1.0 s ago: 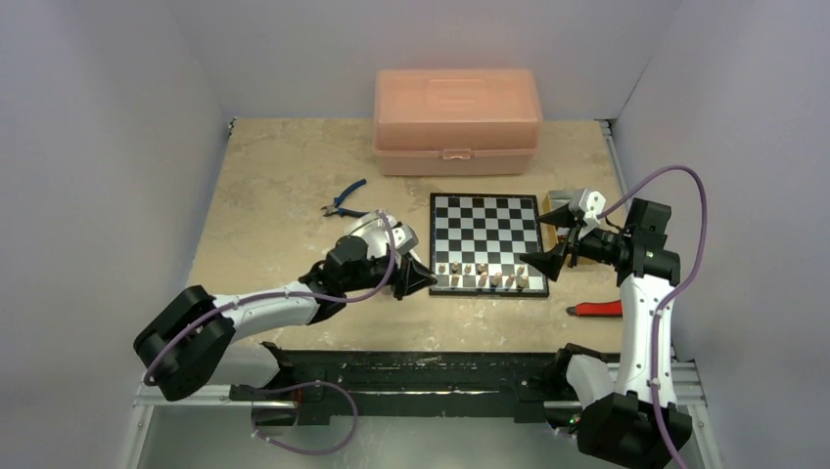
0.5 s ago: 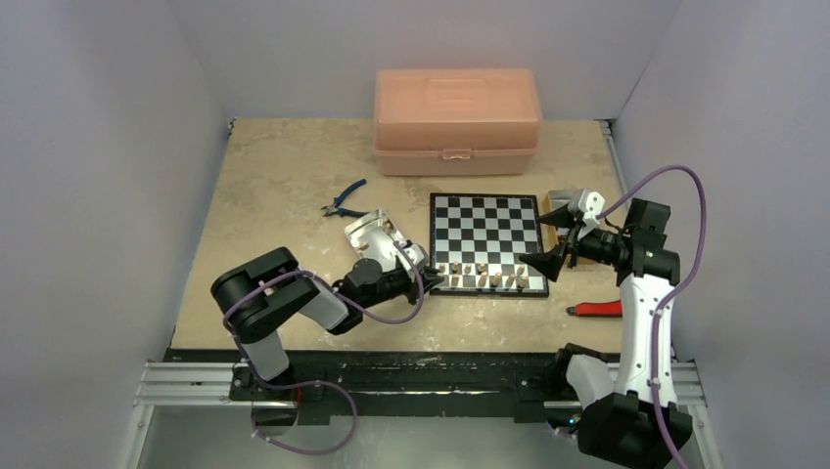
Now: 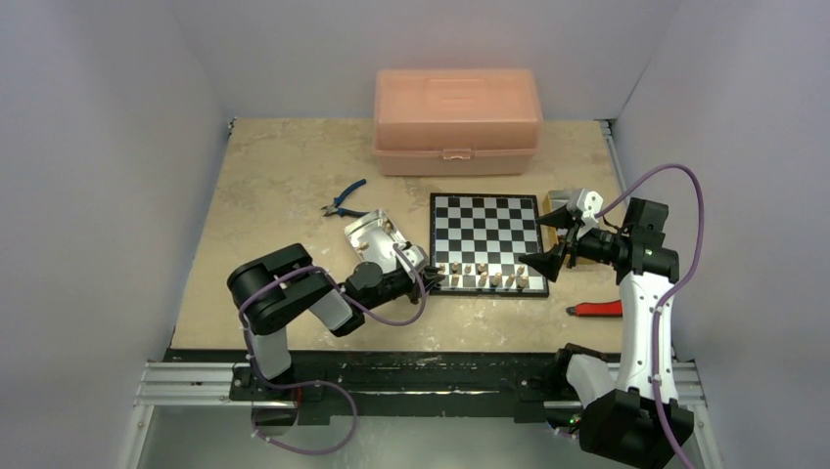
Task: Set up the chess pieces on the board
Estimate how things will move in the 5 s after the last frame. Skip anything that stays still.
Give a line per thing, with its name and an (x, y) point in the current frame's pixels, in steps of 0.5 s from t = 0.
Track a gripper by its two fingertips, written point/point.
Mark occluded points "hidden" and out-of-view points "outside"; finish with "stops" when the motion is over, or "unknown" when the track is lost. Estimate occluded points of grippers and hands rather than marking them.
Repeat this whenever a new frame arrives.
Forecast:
robot's left gripper: (443, 274)/(443, 275) (441, 277)/(442, 279) (441, 274)/(445, 280) (434, 272)/(441, 281) (428, 278)/(428, 278) (427, 288)/(427, 288) (431, 283)/(431, 283) (435, 280)/(435, 280) (437, 279)/(437, 279) (438, 279)/(438, 279) (434, 273)/(434, 273)

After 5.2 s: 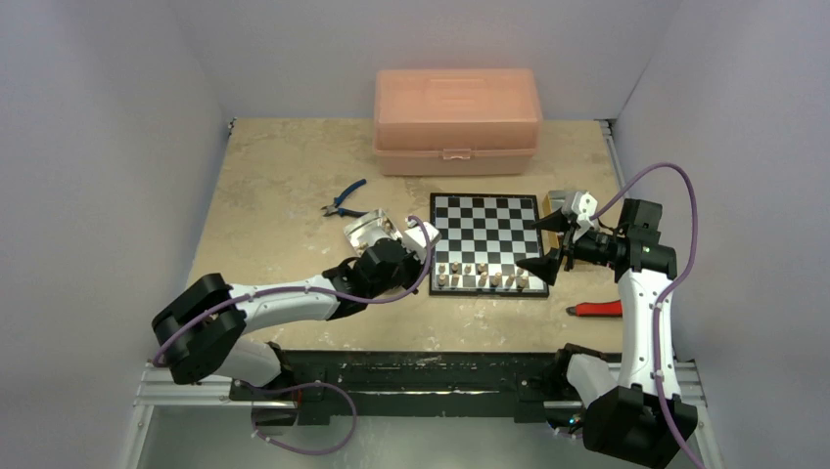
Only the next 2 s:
robot's left gripper: (431, 267)/(431, 267) (387, 246)/(403, 257) (333, 219)/(370, 238) (313, 231)/(350, 251) (312, 234)/(349, 254)
robot's right gripper: (517, 261)/(531, 225) (517, 261)/(532, 226) (525, 250)/(545, 218) (549, 204)/(585, 187) (566, 189)/(606, 186)

